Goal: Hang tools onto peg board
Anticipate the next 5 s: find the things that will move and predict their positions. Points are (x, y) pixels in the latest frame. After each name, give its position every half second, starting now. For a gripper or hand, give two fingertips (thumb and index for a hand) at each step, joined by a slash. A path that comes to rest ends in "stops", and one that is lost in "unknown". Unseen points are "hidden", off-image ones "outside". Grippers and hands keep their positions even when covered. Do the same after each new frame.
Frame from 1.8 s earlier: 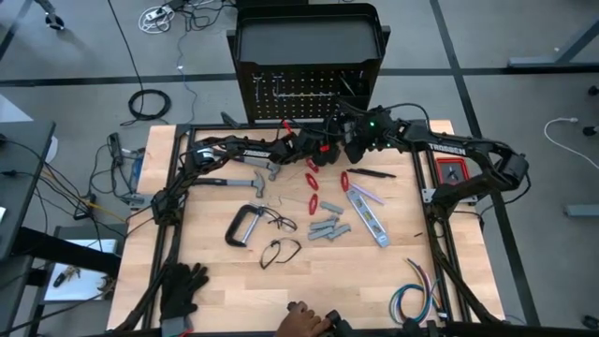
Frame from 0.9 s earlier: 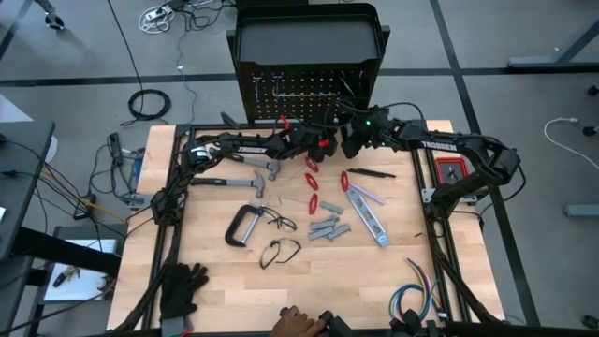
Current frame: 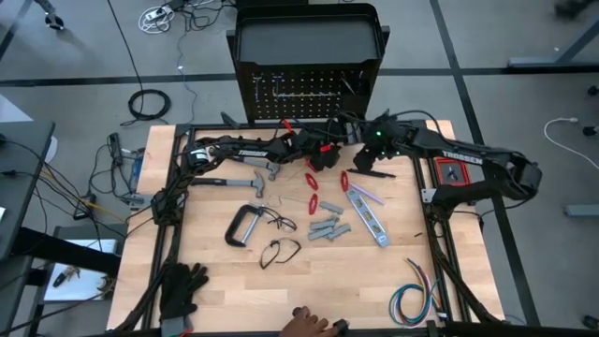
hand on the left: (337, 329)/(305, 308) (333, 333)/(307, 323) (339, 332)/(310, 324) (341, 330)/(311, 321) (338, 329)/(308, 321) (334, 329)/(303, 323) (323, 321)/(291, 320) (324, 322)/(292, 321) (325, 324)/(291, 322) (324, 322)/(289, 325) outside
robot's left gripper: (344, 139)/(341, 146) (350, 141)/(346, 149) (353, 141)/(351, 149) (348, 138)/(347, 141) (349, 134)/(349, 134) (345, 132)/(345, 132) (332, 132)/(332, 132) (334, 132)/(334, 132) (339, 126)/(339, 126) (335, 125)/(335, 131) (330, 129)/(328, 140)
robot's right gripper: (356, 156)/(363, 149) (362, 153)/(370, 146) (370, 149)/(378, 142) (369, 148)/(377, 141) (369, 147)/(377, 140) (362, 147)/(370, 140) (360, 144)/(367, 137) (357, 148)/(363, 138) (356, 143)/(361, 133) (358, 147)/(364, 137) (358, 147)/(364, 138)

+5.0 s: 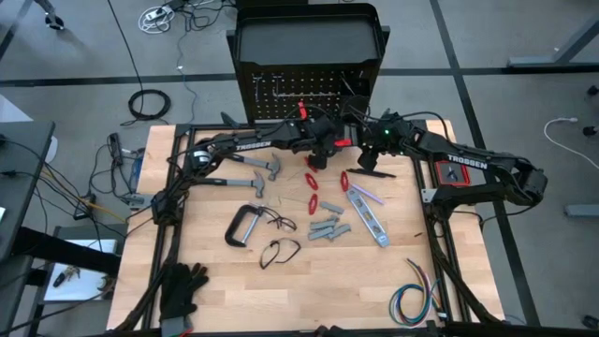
black pegboard cup: (352, 128) (347, 130) (349, 123) (350, 119) (351, 115) (351, 113) (352, 114) (351, 114) (351, 115) (350, 118) (349, 122)
robot's left gripper: (330, 129)/(328, 140) (327, 148)/(327, 155) (316, 157)/(317, 159) (305, 167)/(306, 170) (304, 171)/(306, 173) (308, 172)/(309, 175) (306, 174)/(307, 177) (303, 183)/(304, 186) stops
robot's right gripper: (358, 147)/(364, 138) (351, 147)/(357, 139) (348, 147)/(354, 139) (340, 140)/(347, 134) (340, 139)/(350, 134) (341, 134)/(354, 134) (339, 134)/(351, 136) (341, 134)/(352, 136) (343, 135)/(344, 135) (334, 139)/(335, 139) (340, 138)/(347, 138)

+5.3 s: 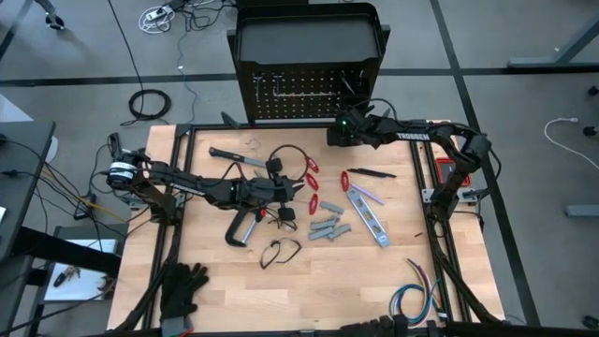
robot's left gripper: (302, 180)/(303, 182) (303, 178)/(304, 181) (304, 177)/(304, 180) (304, 177)/(304, 180) (304, 177)/(304, 180) (302, 178)/(303, 181) (300, 182)/(301, 185) (295, 172)/(295, 174) (291, 173)/(291, 175) (289, 163)/(290, 165) (289, 164)/(290, 166)
robot's right gripper: (338, 137)/(350, 136) (343, 137)/(353, 137) (342, 134)/(349, 134) (345, 140)/(347, 140) (344, 141)/(345, 141) (347, 145)/(348, 144) (344, 150)/(346, 148) (337, 123)/(347, 109) (330, 97)/(349, 80) (331, 89)/(348, 77) (322, 100)/(335, 87)

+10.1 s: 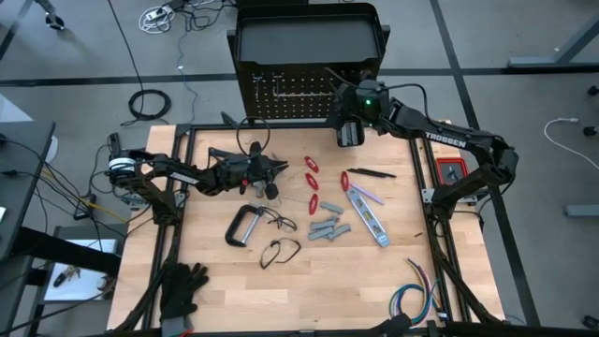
black pen: (335, 90) (342, 96) (343, 114) hidden (368, 190) stops
robot's right gripper: (331, 92)/(332, 90) (333, 94)/(334, 92) (338, 109)/(340, 106) (348, 164)/(349, 162) (347, 172)/(354, 165) (347, 158)/(357, 150) (345, 152)/(355, 145) (346, 157)/(355, 148) (341, 150)/(352, 136) (339, 137)/(351, 128) (340, 132)/(353, 126)

